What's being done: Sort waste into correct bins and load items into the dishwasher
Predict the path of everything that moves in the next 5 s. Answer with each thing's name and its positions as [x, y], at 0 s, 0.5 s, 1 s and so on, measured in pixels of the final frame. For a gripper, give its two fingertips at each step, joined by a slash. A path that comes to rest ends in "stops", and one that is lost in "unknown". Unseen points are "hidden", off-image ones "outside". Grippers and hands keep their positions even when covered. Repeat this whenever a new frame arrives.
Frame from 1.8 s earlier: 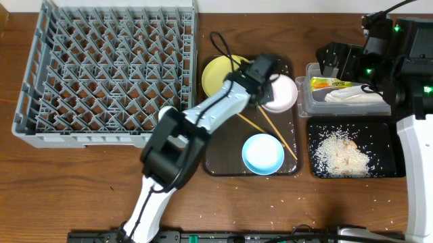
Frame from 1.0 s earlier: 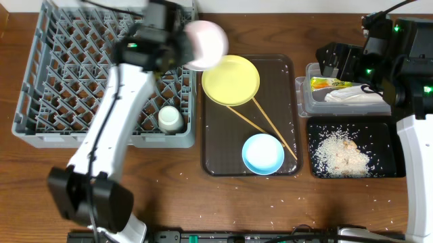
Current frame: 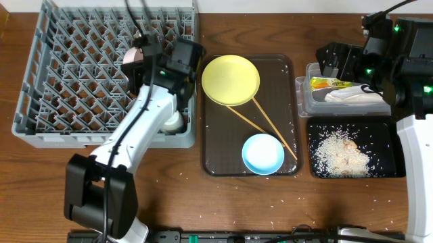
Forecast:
pale pink bowl: [135, 64] [134, 67] [147, 69] [158, 71] [166, 77] [172, 80] [175, 78] [175, 78] [172, 81] [170, 84] [172, 88]
robot's left gripper: [121, 68]/[122, 68] [121, 72]/[122, 72] [129, 76]/[129, 76] [143, 78]/[144, 78] [156, 87]/[164, 87] [164, 85]/[186, 86] [176, 84]/[204, 84] [196, 86]/[218, 96] [194, 74]/[217, 84] [188, 77]/[210, 85] [194, 81]/[218, 87]

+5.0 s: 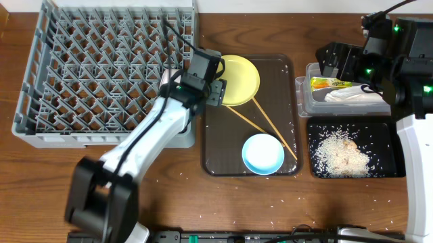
light blue bowl: [263, 154] [263, 154] [263, 152] [260, 143] [252, 115] [199, 46] [176, 35] [160, 33] [148, 34] [159, 37] [169, 44]
robot's left gripper: [194, 81]/[218, 87] [230, 137]/[253, 137] [237, 152]/[257, 150] [247, 151]/[248, 151] [232, 118]/[233, 118] [163, 48]/[164, 47] [145, 23]/[146, 23] [143, 33]/[144, 33] [131, 33]/[132, 33] [146, 41]/[147, 41] [156, 43]/[165, 45]

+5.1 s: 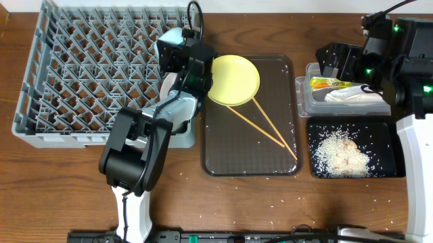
light blue bowl: [171, 45] [175, 43] [175, 54] [175, 56] [175, 56] [175, 56] [175, 56] [175, 56] [175, 56] [175, 56] hidden
yellow plate: [231, 80] [231, 80] [231, 80] [231, 80] [231, 80] [233, 80] [236, 80] [244, 84] [253, 78] [250, 60] [188, 47]
wooden chopstick: [253, 125] [253, 125] [253, 125] [253, 125] [253, 125] [250, 129] [246, 134] stops
robot's left gripper: [158, 44]/[168, 45] [165, 42]/[186, 48] [191, 56]/[217, 64] [207, 95]/[227, 91] [215, 102]/[227, 94] [217, 103]/[225, 98] [218, 100]/[224, 96] [221, 98]/[222, 97] [223, 85]/[224, 84] [218, 67]/[219, 67] [149, 53]/[150, 53]

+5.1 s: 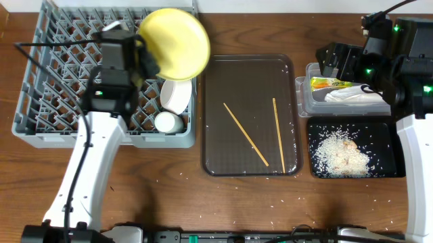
yellow plate: [173, 45] [127, 53] [128, 61] [129, 69] [131, 76] [129, 79] [128, 79] [128, 78] [129, 75] [131, 72] [133, 69]
robot's left gripper: [137, 55]/[138, 55] [92, 63]/[93, 62] [94, 69]/[95, 69] [91, 70]/[93, 69] [93, 84]/[115, 72] [110, 97]/[123, 83] [103, 97]/[117, 82] [106, 111]/[120, 96] [102, 105]/[115, 90] [108, 91]/[111, 87] [107, 88]/[108, 88]

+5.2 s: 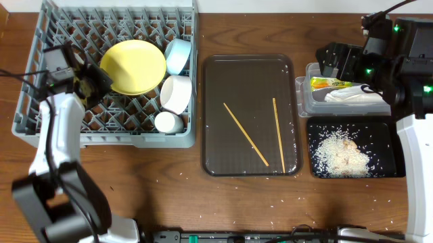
yellow plate: [133, 68] [134, 69] [134, 69] [134, 69] [135, 65] [144, 66] [137, 72] [121, 67] [126, 73] [134, 83] [137, 87]
robot's left gripper: [104, 84]/[105, 83] [91, 80]/[97, 75] [123, 97]/[138, 86] [123, 101]/[136, 88] [124, 98]/[129, 93] [122, 91]/[123, 90] [102, 77]/[103, 77] [83, 65]/[84, 64] [91, 64]/[93, 64] [102, 66]/[118, 67] [113, 68]/[143, 65]

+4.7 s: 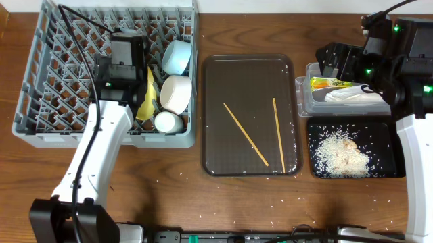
wooden chopstick: [246, 134] [246, 134] [246, 134] [246, 134] [243, 131] [227, 115] [186, 88] hidden hidden [155, 74] [155, 74]
robot's left gripper: [102, 65]/[129, 66] [141, 84]/[168, 78] [203, 103]/[230, 98] [226, 122]/[245, 115] [237, 126]/[243, 124] [241, 122]/[242, 122] [182, 72]/[183, 72] [144, 53]/[146, 53] [145, 50]/[171, 53] [231, 91]/[255, 91] [262, 111]/[284, 112]

